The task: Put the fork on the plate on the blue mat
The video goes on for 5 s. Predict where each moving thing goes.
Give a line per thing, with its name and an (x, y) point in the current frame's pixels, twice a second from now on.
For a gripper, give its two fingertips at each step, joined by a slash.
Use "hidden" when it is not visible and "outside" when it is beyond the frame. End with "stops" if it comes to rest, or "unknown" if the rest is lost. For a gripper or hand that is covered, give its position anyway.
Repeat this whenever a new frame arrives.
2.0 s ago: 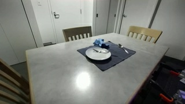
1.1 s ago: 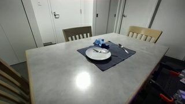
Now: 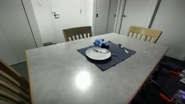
gripper: outside outside outside (106, 11)/(104, 16) (101, 29)/(100, 33) (100, 39)/(99, 43) (104, 47)/(103, 51) (104, 47)/(102, 51) (106, 48)/(104, 52) (105, 48)/(104, 52) (104, 48)/(103, 53)

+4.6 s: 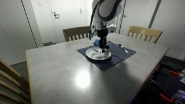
silver fork: (101, 51) (101, 51) (101, 51) (101, 51) (101, 51) (100, 51) (101, 50) (103, 49) (108, 48) (112, 47) (113, 47)
gripper: (105, 48)/(104, 52) (104, 48)/(103, 53) (103, 49)/(102, 54) (102, 50)/(102, 54) (102, 51)/(102, 53) (101, 52)/(101, 52) (102, 52)/(102, 52) (103, 49)/(103, 50) (110, 49)/(110, 49) (113, 48)/(113, 48) (114, 47)/(113, 47)

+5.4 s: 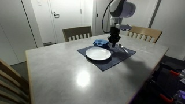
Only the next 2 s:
silver fork: (114, 47) (116, 49) (117, 51) stops
gripper: (114, 48)/(113, 48) (114, 49)/(113, 49) (115, 50)/(115, 51) (118, 50)/(115, 50) (121, 47)/(115, 47)

